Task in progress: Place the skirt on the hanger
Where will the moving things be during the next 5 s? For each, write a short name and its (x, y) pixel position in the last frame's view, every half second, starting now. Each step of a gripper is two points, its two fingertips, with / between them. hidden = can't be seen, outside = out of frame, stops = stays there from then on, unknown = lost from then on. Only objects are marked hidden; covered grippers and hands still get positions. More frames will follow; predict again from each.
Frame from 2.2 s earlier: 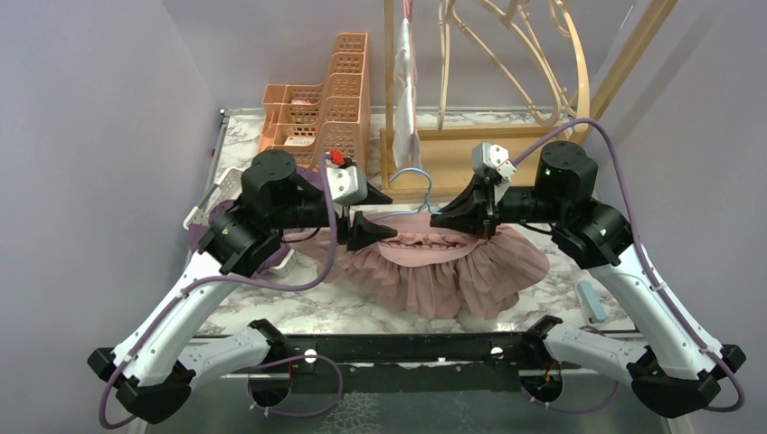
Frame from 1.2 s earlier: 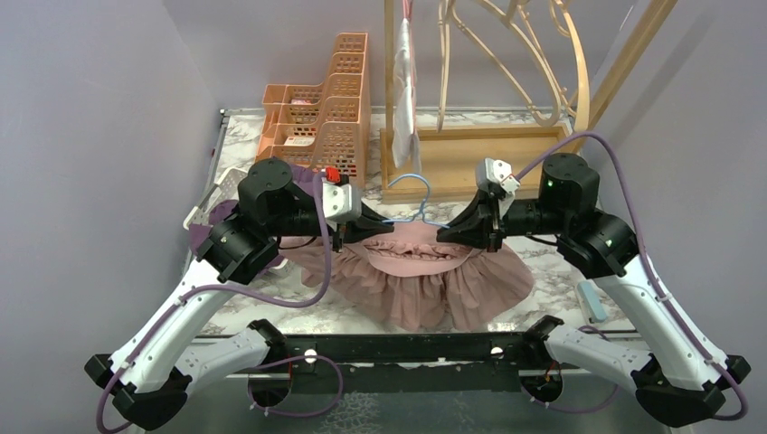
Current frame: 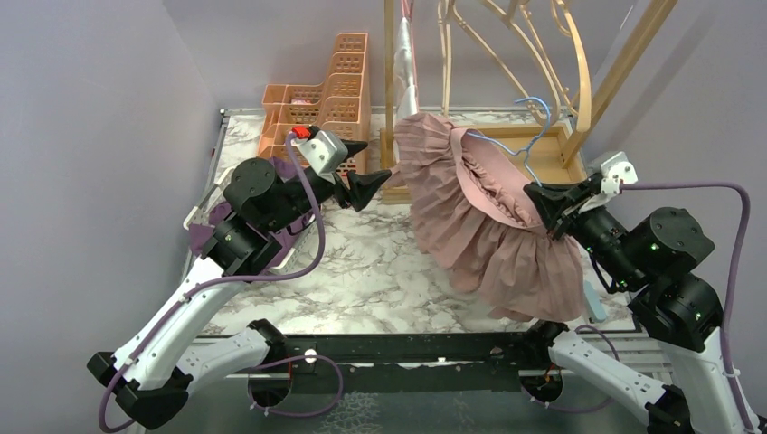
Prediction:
pink ruffled skirt: (491, 218) (524, 206) (513, 201) (479, 162) (462, 131) (471, 123) (488, 129) (463, 124) (445, 118) (451, 109) (452, 106)
blue wire hanger: (518, 146) (561, 127) (525, 121) (497, 75) (486, 40) (494, 32) (506, 32) (468, 27) (437, 25) (440, 29) (440, 31)
wooden hanger: (448, 48) (455, 42) (455, 42) (462, 42) (466, 41) (484, 40) (512, 42) (509, 44) (503, 44) (490, 38) (488, 40)
wooden hanger: (506, 48) (508, 48) (508, 48) (510, 48) (514, 48) (523, 48) (533, 48) (530, 48) (526, 47) (518, 43) (516, 45)
white garment on pink hanger: (406, 94) (416, 82) (404, 98) (404, 93) (405, 92) (409, 93) (414, 91) (408, 93) stops
robot's left gripper: (369, 144)/(391, 169) (364, 144)/(387, 168) (361, 147)/(384, 170) (356, 152)/(379, 176) (354, 156)/(377, 179) (354, 156)/(377, 180) (354, 159)/(377, 182) (348, 162)/(371, 184) (341, 165)/(366, 185) (325, 159)/(364, 175) (281, 194)/(319, 191)
robot's right gripper: (528, 181)/(529, 181) (564, 169)/(565, 169) (528, 160)/(528, 160) (484, 119)/(485, 119) (482, 73)/(483, 73) (504, 61)/(505, 61) (493, 60)/(494, 60) (449, 44)/(450, 44) (434, 49)/(437, 49) (441, 52)/(466, 47) (449, 153)/(468, 140)

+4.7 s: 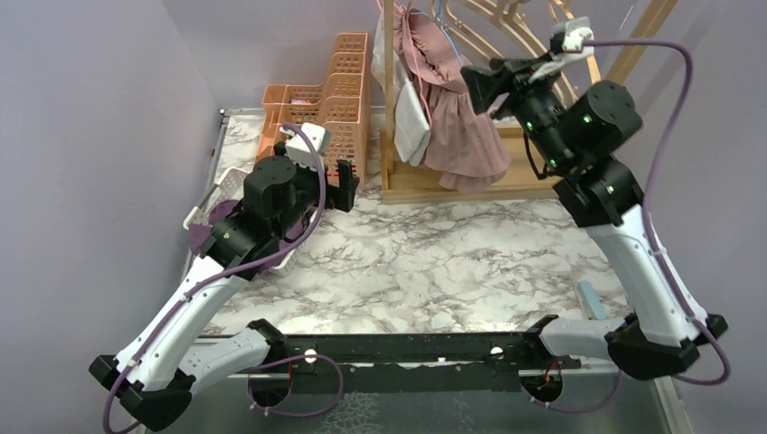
purple pleated skirt: (260, 218) (260, 218) (260, 218) (263, 214) (280, 190) (317, 149) (359, 208) (382, 272) (385, 288) (385, 287) (398, 256)
robot's left gripper: (317, 165)/(357, 177) (249, 208)/(284, 197) (230, 224)/(259, 204) (253, 206)/(254, 206) (246, 124)/(247, 124) (310, 60)/(311, 60) (362, 105)/(362, 106) (384, 227)/(384, 227) (375, 244)/(375, 244) (372, 238)/(372, 238) (354, 198)/(354, 198)
robot's right gripper: (462, 68)/(487, 60) (441, 184)/(456, 170) (431, 200)/(444, 189) (424, 199)/(437, 189) (429, 172)/(444, 165) (433, 155)/(451, 153) (434, 155)/(454, 155) (437, 186)/(457, 187) (448, 252)/(469, 257) (459, 256)/(470, 261) (493, 213)/(494, 214)

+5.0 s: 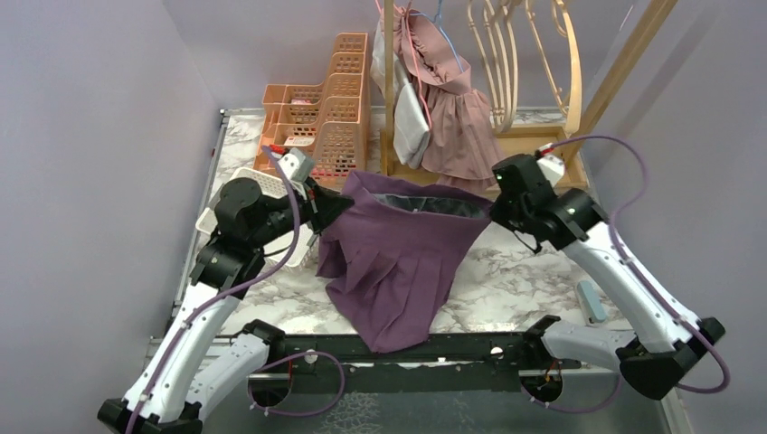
purple pleated skirt: (399, 254) (398, 257) (396, 267) stops
wooden hanger: (489, 46) (491, 46) (491, 46) (489, 46) (489, 46) (489, 46) (489, 46) (489, 46) (506, 48) (524, 75) (513, 119)
robot's left gripper: (352, 197)/(352, 197) (345, 203)/(345, 203) (337, 248)/(348, 246) (339, 222)/(355, 219) (338, 196)/(357, 197) (342, 189)/(361, 191) (343, 186)/(361, 188) (345, 186)/(363, 188) (345, 185)/(363, 188) (341, 174)/(364, 179) (324, 132)/(357, 150)
robot's right gripper: (496, 211)/(496, 211) (511, 197)/(512, 197) (483, 259)/(484, 259) (475, 232)/(492, 238) (517, 156)/(540, 161) (488, 74)/(517, 79) (493, 68)/(519, 72) (492, 70)/(515, 73) (500, 61)/(501, 61) (527, 87)/(529, 87) (554, 162)/(555, 161)

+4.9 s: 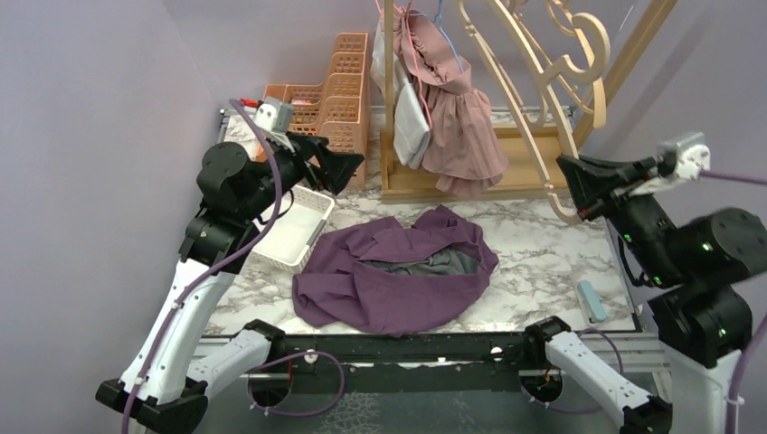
wooden hanger: (539, 102) (426, 183) (413, 217) (411, 232) (412, 231) (415, 229) (425, 229) (461, 246) (473, 258) (466, 260) (451, 258)
robot's left gripper: (329, 139)/(361, 154) (304, 131)/(341, 158) (351, 192)/(361, 215) (362, 222)/(363, 231) (366, 235)/(366, 236) (374, 234)/(374, 235) (373, 221)/(375, 243) (349, 229)/(367, 239) (348, 255)/(365, 255) (361, 262)/(361, 262) (368, 247)/(368, 247)
robot's right gripper: (560, 152)/(562, 151) (479, 211)/(480, 209) (469, 229)/(469, 227) (467, 240)/(467, 238) (458, 231)/(460, 209) (424, 234)/(421, 210) (414, 224)/(414, 223) (457, 241)/(458, 239) (456, 254)/(456, 253) (449, 256)/(449, 254) (438, 254)/(439, 253)

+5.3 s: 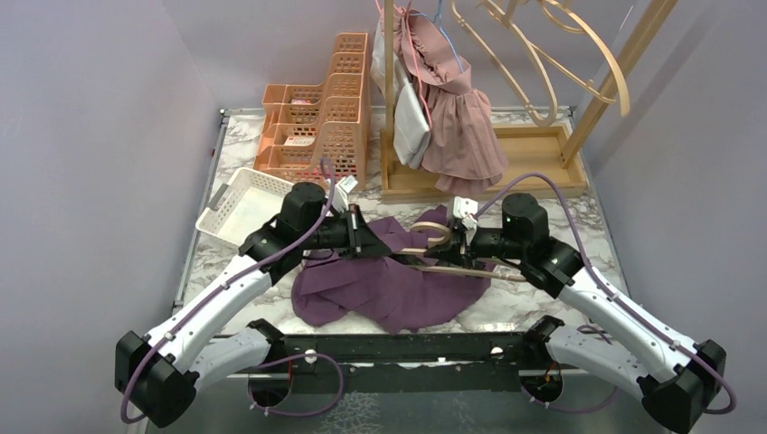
purple pleated skirt: (395, 272) (395, 272) (395, 272) (393, 271) (393, 271) (391, 272) (387, 268) (383, 264) (381, 267) stops
wooden hanger: (439, 257) (432, 259) (434, 257) (439, 250) (437, 249) (427, 232) (422, 215) (417, 198) (415, 199) (395, 220) (398, 223)
robot's left gripper: (391, 251)/(391, 251) (409, 251)/(418, 252) (380, 213)/(400, 242) (392, 224)/(399, 250) (402, 251)/(402, 258) (395, 240)/(395, 242) (386, 222)/(387, 224) (388, 216)/(389, 217) (378, 217)/(379, 219) (356, 231)/(357, 233) (348, 243)/(348, 246)
robot's right gripper: (424, 251)/(424, 250) (419, 254)/(420, 253) (421, 251)/(421, 249) (423, 245)/(423, 244) (422, 251)/(422, 249) (435, 243)/(439, 226) (461, 234)/(474, 233) (452, 263)/(469, 265) (479, 273)/(489, 279) (482, 243)/(483, 244) (486, 207)/(486, 207)

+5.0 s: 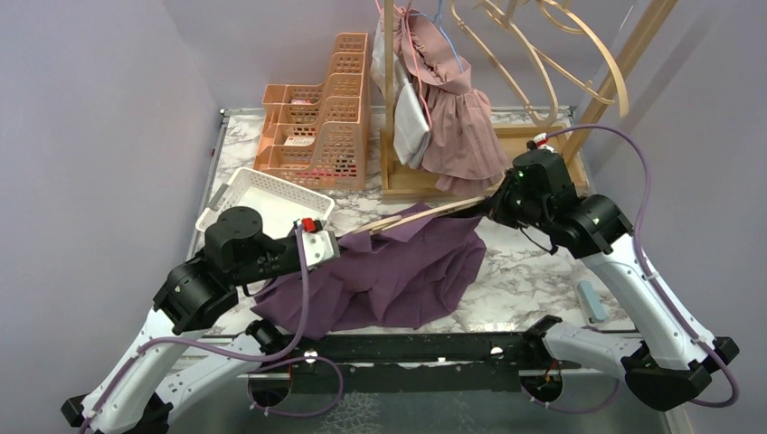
purple pleated skirt: (378, 271) (383, 266) (403, 261) (415, 270) (415, 268) (407, 265) (403, 264) (403, 264) (407, 268) (415, 266) (429, 252)
wooden hanger: (398, 223) (409, 221) (422, 218) (428, 234) (426, 229) (421, 226) (421, 226) (421, 228) (425, 229) (441, 226) (439, 199)
robot's left gripper: (348, 243)/(348, 245) (359, 240)/(360, 242) (387, 222)/(387, 225) (393, 253)/(393, 254) (391, 246)/(391, 247) (377, 242)/(377, 244) (380, 240)/(380, 242) (380, 243)/(381, 245) (377, 239)/(378, 244) (332, 215)/(349, 247) (326, 170)/(358, 208)
robot's right gripper: (486, 207)/(486, 207) (465, 215)/(466, 215) (452, 216)/(452, 216) (445, 240)/(450, 229) (436, 224)/(438, 215) (455, 225)/(459, 213) (434, 229)/(433, 217) (432, 238)/(430, 224) (437, 237)/(437, 235) (457, 234)/(457, 233) (457, 218)/(458, 216)

